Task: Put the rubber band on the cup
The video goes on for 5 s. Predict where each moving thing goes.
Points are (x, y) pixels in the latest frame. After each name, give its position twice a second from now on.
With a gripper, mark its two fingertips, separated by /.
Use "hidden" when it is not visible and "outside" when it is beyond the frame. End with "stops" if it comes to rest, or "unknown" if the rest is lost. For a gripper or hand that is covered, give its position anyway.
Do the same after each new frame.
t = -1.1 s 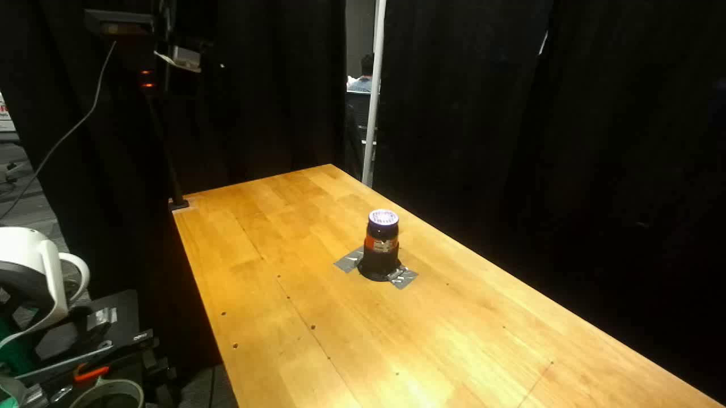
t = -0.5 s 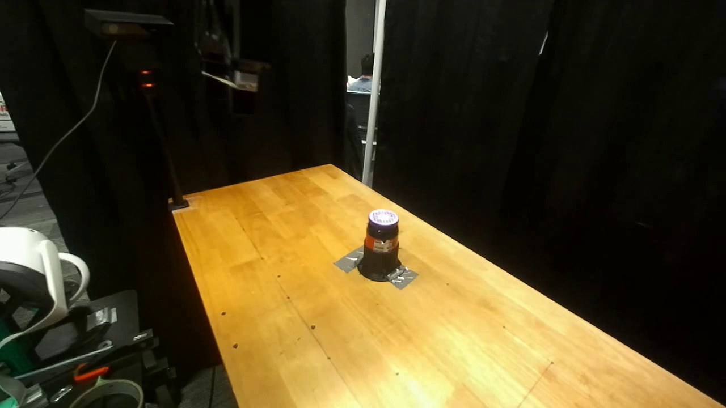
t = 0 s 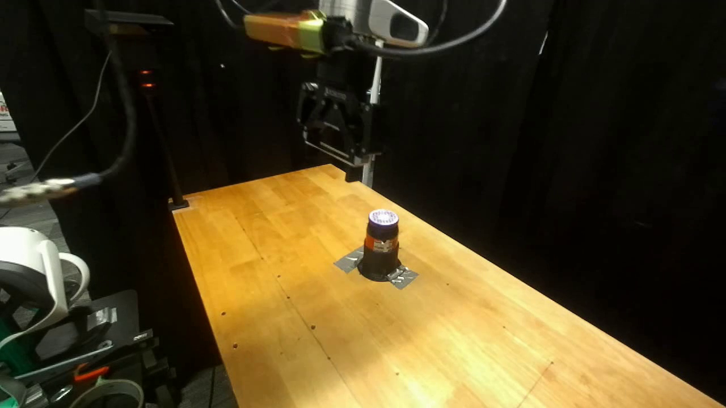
rubber band: (329, 148) (379, 181) (394, 191) (396, 201) (391, 214) (386, 222) (383, 227) (381, 233) stops
gripper: (353, 181)/(314, 160) (394, 209)/(359, 188) (412, 213)/(380, 193) (411, 220)/(382, 200) (403, 236)/(375, 216) (396, 246)/(367, 225) (390, 249)/(359, 230) (391, 252)/(366, 240) (377, 251)/(371, 249) (367, 259)/(361, 257) (341, 245)/(334, 245)

